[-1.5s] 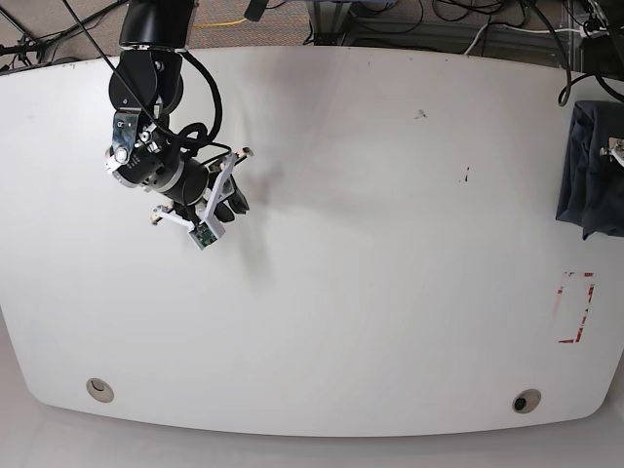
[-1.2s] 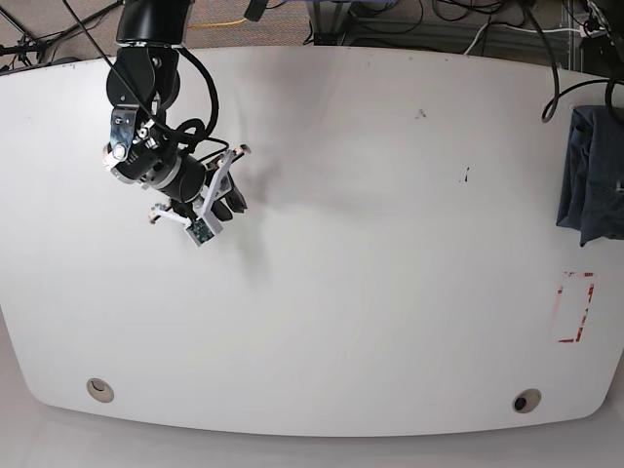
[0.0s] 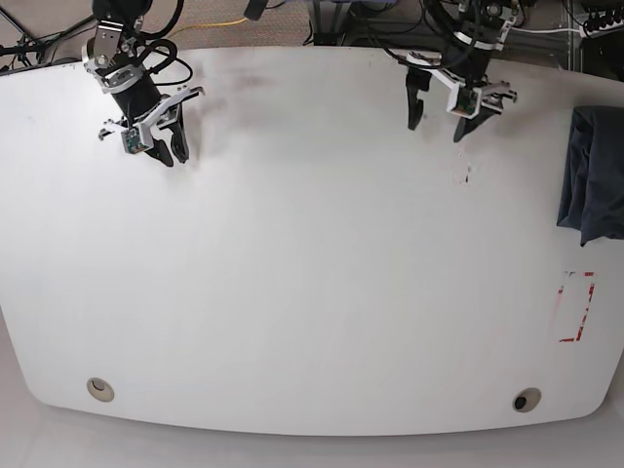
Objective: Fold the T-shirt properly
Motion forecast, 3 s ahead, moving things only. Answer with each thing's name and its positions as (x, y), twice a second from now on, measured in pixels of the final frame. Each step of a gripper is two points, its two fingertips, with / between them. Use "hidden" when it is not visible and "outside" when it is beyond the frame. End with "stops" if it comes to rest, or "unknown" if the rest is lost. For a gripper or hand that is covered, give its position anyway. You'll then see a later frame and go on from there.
robot's left gripper: (463, 149)/(425, 140) (432, 23)/(407, 16) outside outside (449, 4)/(432, 6) (448, 17)/(431, 18) unknown
robot's right gripper: (186, 163)/(175, 167) (186, 61)/(174, 65) outside outside (236, 25)/(227, 24) (222, 22)/(213, 22) unknown

